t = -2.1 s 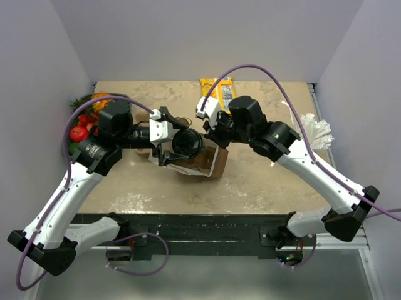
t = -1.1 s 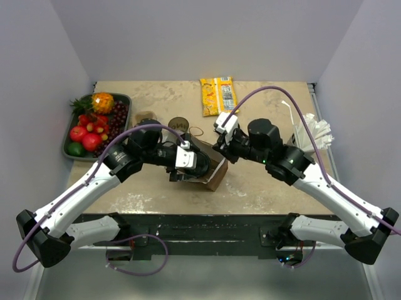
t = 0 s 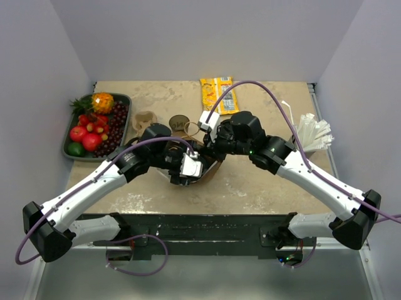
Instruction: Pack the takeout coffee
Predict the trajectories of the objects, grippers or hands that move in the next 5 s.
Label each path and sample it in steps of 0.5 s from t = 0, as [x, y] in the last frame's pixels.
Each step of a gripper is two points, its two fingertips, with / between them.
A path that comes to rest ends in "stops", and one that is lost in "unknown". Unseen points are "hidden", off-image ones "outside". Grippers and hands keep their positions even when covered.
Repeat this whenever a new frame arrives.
coffee cup with black lid: [198, 166] [198, 164] [196, 163] [197, 164] [200, 169] [200, 175] [201, 175] [204, 174] [206, 174] hidden hidden
brown paper bag: [191, 161] [190, 162] [194, 164] [197, 164] [193, 165] [188, 168] [189, 166] [195, 164] [198, 164] [200, 163] [204, 162]
robot's left gripper: [200, 154]/[196, 178] [197, 150]/[197, 174] [187, 145]/[198, 164] [186, 148]/[200, 160] [196, 157]/[207, 175] [194, 159]/[206, 175] [199, 155]/[212, 170] [203, 155]/[215, 171] [205, 155]/[216, 172] [212, 153]/[221, 172] [216, 153]/[224, 173]
robot's right gripper: [198, 152]/[198, 151] [198, 149]/[198, 149] [202, 148]/[202, 148] [203, 153]/[203, 153] [203, 154]/[203, 154] [195, 165]/[195, 165] [199, 164]/[199, 164] [204, 162]/[208, 156] [201, 152]/[202, 151] [200, 153]/[200, 153] [204, 156]/[205, 156]

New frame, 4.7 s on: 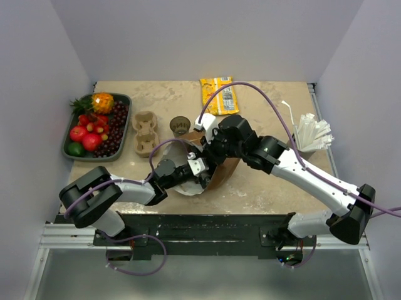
coffee cup with black lid: hidden hidden hidden hidden hidden hidden hidden [227, 154] [229, 151] [230, 148] [231, 144]
brown paper bag: [202, 163] [205, 162] [208, 156] [210, 151] [216, 155] [217, 154] [218, 151] [219, 146] [219, 141] [222, 139] [226, 135]
robot's left gripper: [213, 153]/[221, 173] [219, 153]/[227, 172] [224, 147]/[233, 166] [218, 144]/[227, 163] [226, 150]/[235, 169] [228, 148]/[236, 168] [228, 146]/[237, 166] [227, 144]/[236, 163] [230, 136]/[241, 155] [229, 135]/[239, 153] [227, 128]/[238, 146]
robot's right gripper: [202, 155]/[202, 155] [206, 155]/[207, 155] [211, 150]/[211, 150] [204, 145]/[204, 144] [214, 148]/[214, 148] [216, 146]/[216, 146] [216, 143]/[216, 143] [217, 137]/[217, 137] [223, 130]/[223, 130] [223, 129]/[223, 129] [226, 125]/[226, 125]

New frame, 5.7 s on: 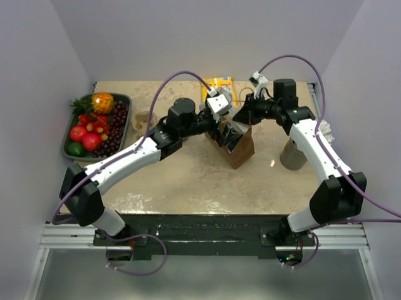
coffee cup with black lid: [234, 142] [235, 142] [236, 142] [236, 143] [236, 143] [232, 143] [232, 145] [237, 151] hidden hidden hidden
brown paper bag: [230, 133] [229, 133] [227, 131] [227, 130] [226, 130] [222, 131] [222, 134] [225, 139] [228, 138] stops
robot's left gripper: [229, 113]/[240, 133] [225, 98]/[238, 120] [191, 71]/[208, 82] [202, 92]/[211, 99] [207, 103]/[207, 103] [202, 108]/[202, 108] [201, 116]/[201, 116] [203, 119]/[203, 119] [200, 114]/[210, 118] [198, 89]/[211, 102] [194, 84]/[209, 96]
robot's right gripper: [234, 119]/[234, 119] [235, 121]/[240, 120] [235, 121]/[241, 119] [236, 121]/[241, 119] [236, 120]/[238, 119] [236, 121]/[236, 121] [235, 123]/[236, 123] [226, 121]/[239, 118] [241, 83]/[260, 74] [272, 108]/[290, 100] [285, 111]/[290, 109]

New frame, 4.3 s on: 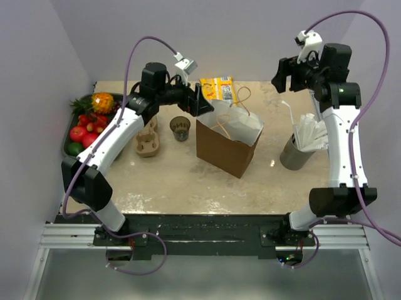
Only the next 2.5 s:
white wrapped straw: [293, 122] [293, 122] [293, 122] [286, 92] [265, 96] hidden
robot's left gripper: [201, 99]/[213, 108] [195, 85]/[209, 97] [194, 83]/[208, 96] [188, 73]/[204, 88] [179, 68]/[197, 83] [177, 67]/[195, 83]
robot's right gripper: [271, 82]/[291, 76] [278, 113]/[293, 106] [288, 111]/[290, 111] [289, 77]/[289, 76] [275, 75]/[276, 74] [261, 84]/[282, 77]

